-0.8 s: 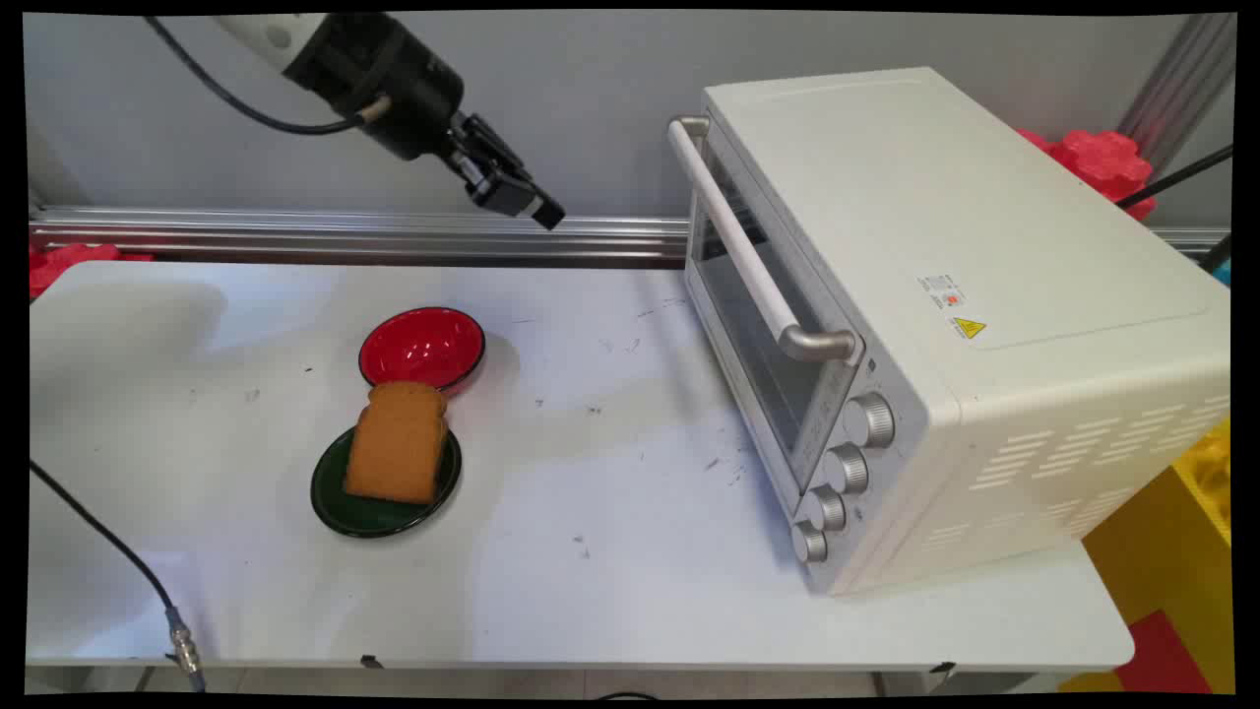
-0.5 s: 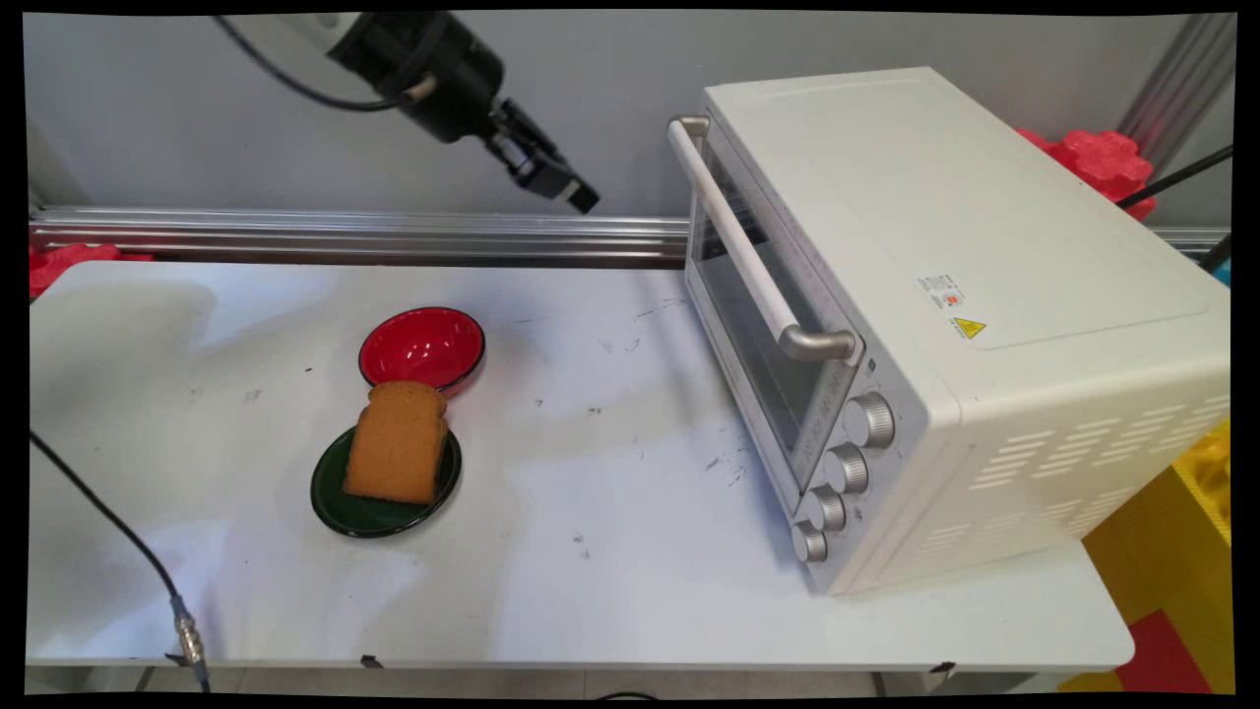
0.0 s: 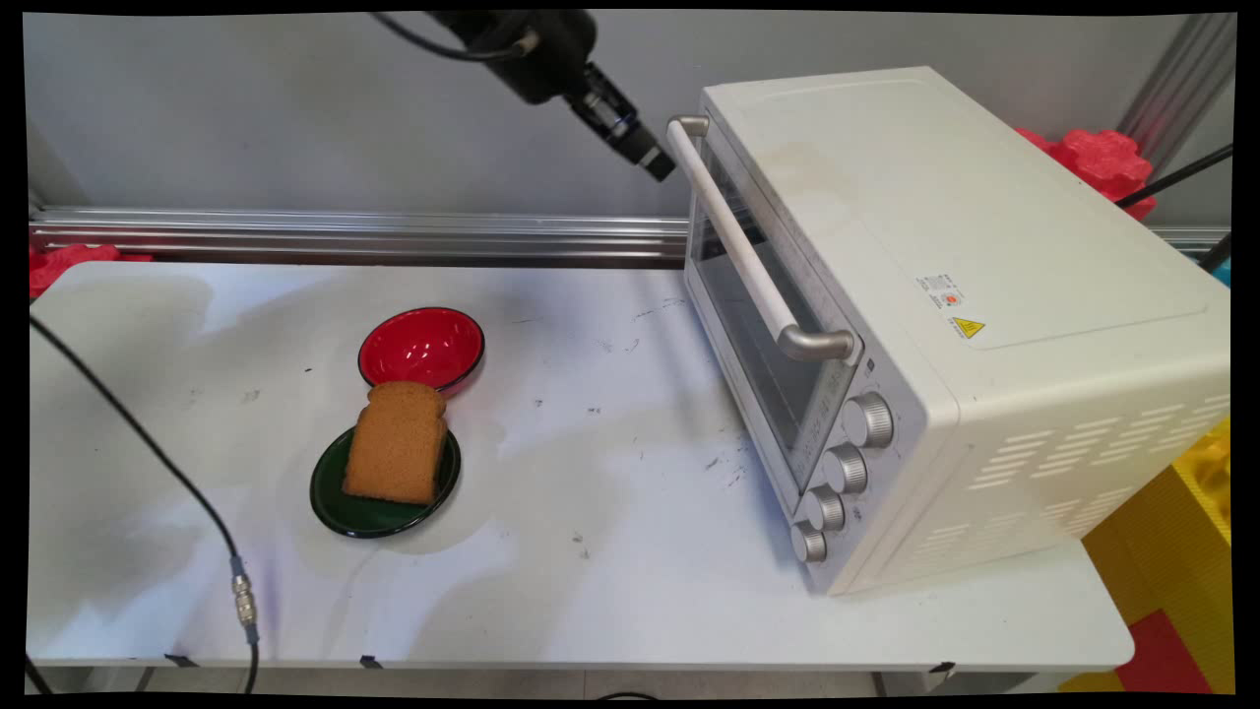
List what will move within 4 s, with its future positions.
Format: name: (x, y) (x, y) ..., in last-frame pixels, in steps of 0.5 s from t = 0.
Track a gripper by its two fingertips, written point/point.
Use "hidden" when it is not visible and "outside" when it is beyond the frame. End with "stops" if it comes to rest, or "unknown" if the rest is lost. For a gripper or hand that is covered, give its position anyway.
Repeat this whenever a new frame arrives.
oven door with handle: (758, 301) (758, 301) (758, 301) (758, 301) (751, 304) (725, 312) (700, 324) (679, 339) (657, 353)
robot gripper: (667, 173)/(661, 165) (708, 168)/(700, 160) (725, 179)/(717, 172) (741, 192)/(733, 185) (736, 213)/(726, 202) (700, 247)/(690, 235) (660, 274)/(650, 262) (622, 296)/(613, 282) (585, 317)/(575, 302)

